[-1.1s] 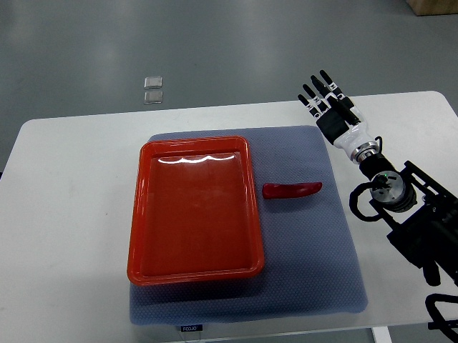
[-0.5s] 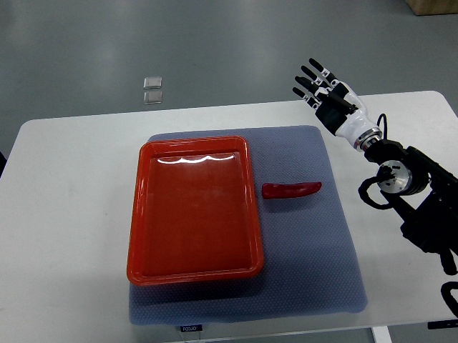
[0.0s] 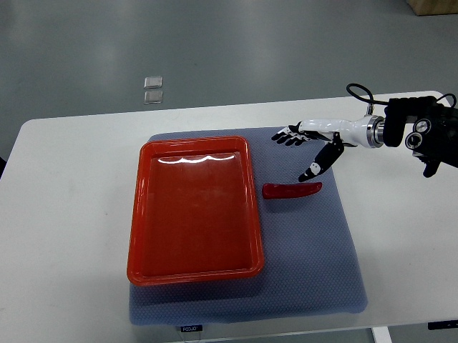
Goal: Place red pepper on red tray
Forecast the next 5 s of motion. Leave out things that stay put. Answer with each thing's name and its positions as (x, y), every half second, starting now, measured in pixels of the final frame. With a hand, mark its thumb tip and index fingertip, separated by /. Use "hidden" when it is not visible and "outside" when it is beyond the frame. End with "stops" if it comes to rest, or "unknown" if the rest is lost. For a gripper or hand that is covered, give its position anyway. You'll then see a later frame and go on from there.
red pepper: (291, 190) (291, 190) (291, 190) (295, 189) (297, 180) (278, 146) (258, 124) (234, 152) (211, 180) (201, 191) (204, 192)
black and white robot hand: (301, 179)/(273, 139) (297, 198)/(267, 159) (289, 205)/(263, 171) (292, 199)/(274, 178) (295, 184)/(284, 174) (277, 150)/(266, 139) (258, 128)/(246, 117) (232, 156)/(221, 146) (207, 184)/(197, 175) (216, 182)/(204, 169) (263, 149)/(246, 128)

